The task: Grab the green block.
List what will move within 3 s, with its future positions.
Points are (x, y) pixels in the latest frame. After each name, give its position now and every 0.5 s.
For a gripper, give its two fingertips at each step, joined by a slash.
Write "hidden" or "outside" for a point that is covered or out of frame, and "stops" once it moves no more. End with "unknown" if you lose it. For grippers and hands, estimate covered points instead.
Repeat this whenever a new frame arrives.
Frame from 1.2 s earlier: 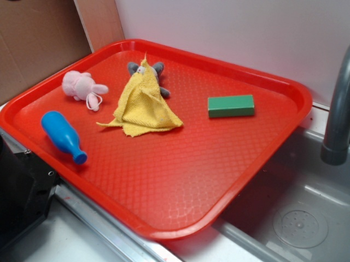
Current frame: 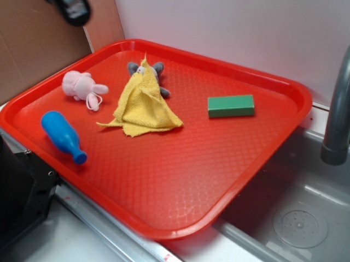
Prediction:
green block: (231, 106) (231, 106) (231, 106) (231, 106) (232, 106) (232, 107) (209, 82)
robot's right gripper: (64, 5)/(84, 20) (145, 25)/(160, 41) (201, 51)/(213, 72) (217, 82)/(226, 107) (222, 102)/(230, 127) (223, 106)/(231, 124) (195, 82)/(207, 98)

